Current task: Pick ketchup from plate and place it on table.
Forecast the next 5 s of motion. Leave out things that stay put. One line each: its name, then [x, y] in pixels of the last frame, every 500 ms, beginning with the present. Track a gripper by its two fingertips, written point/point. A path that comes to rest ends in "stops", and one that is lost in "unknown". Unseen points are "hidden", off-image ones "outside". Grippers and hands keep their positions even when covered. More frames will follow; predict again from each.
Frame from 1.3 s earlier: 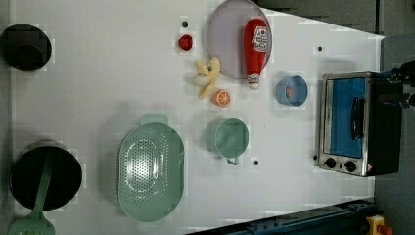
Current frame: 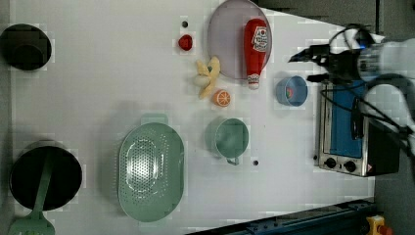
red plush ketchup bottle: [256, 51] [256, 51] [256, 51] [256, 49] [256, 48] [260, 53] [301, 57] [333, 67] [308, 92] [284, 116] [269, 126]
black robot gripper: [289, 61]/[307, 79] [262, 57]/[282, 67] [250, 54]/[269, 62] [248, 48]/[267, 55] [246, 47]/[264, 53] [249, 51]/[266, 56] [287, 54]/[305, 59] [319, 63]/[337, 69] [299, 87]/[316, 93] [279, 111]/[296, 118] [278, 113]/[297, 124]

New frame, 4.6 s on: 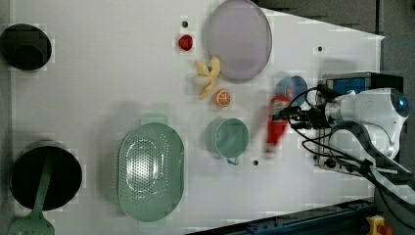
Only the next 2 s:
red plush ketchup bottle: [277, 123] [266, 127] stops
black robot gripper: [273, 117]/[290, 125] [281, 112]/[300, 124] [319, 102]/[336, 122] [379, 89]/[392, 118] [388, 100]/[407, 126]

